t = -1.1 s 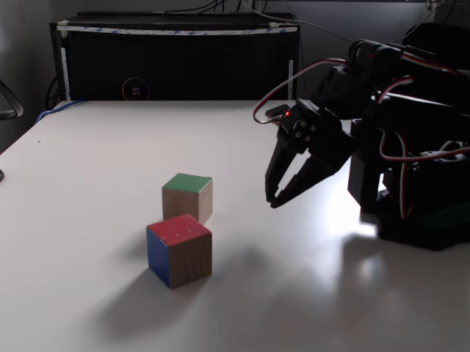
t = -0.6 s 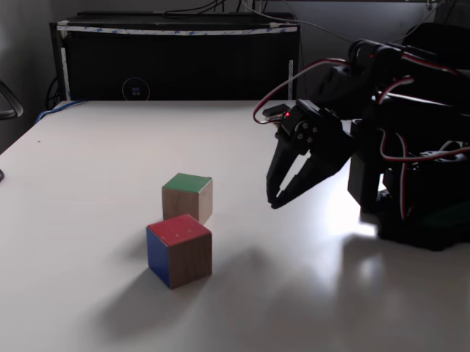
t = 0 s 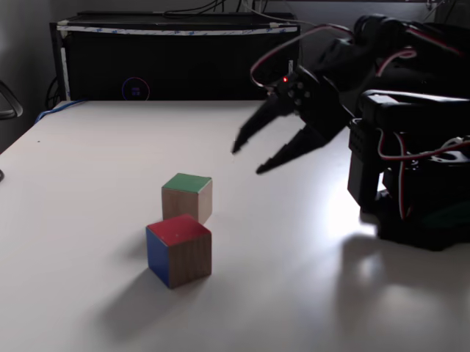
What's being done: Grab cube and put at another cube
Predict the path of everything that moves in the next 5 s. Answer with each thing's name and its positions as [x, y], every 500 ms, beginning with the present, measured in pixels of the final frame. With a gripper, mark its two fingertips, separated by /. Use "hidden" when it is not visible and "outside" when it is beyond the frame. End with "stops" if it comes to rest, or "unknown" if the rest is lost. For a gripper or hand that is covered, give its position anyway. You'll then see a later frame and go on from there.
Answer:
green-topped wooden cube: [187, 201] [187, 201] [187, 201] [187, 201] [186, 201] [182, 199] [177, 197] [188, 181] [197, 169] [186, 180] [179, 193]
gripper: [255, 174]/[236, 158] [227, 147]/[202, 126] [215, 159]/[179, 143] [211, 182]/[166, 170] [205, 204]/[160, 193] [201, 216]/[162, 207] [192, 215]/[161, 207] [203, 197]/[169, 191] [218, 181]/[176, 176] [211, 197]/[167, 194] [204, 210]/[161, 208]

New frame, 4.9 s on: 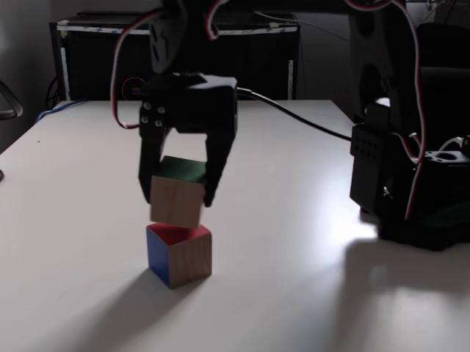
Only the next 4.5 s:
green-topped wooden cube: [179, 191] [177, 199] [175, 203] [173, 207] stops
gripper: [202, 207]/[159, 205] [201, 214]/[157, 212] [198, 222]/[153, 222] [200, 224]/[142, 224] [208, 177]/[140, 169] [239, 104]/[189, 83] [252, 111]/[235, 93] [265, 158]/[265, 158] [271, 198]/[271, 198] [271, 199]/[271, 199]

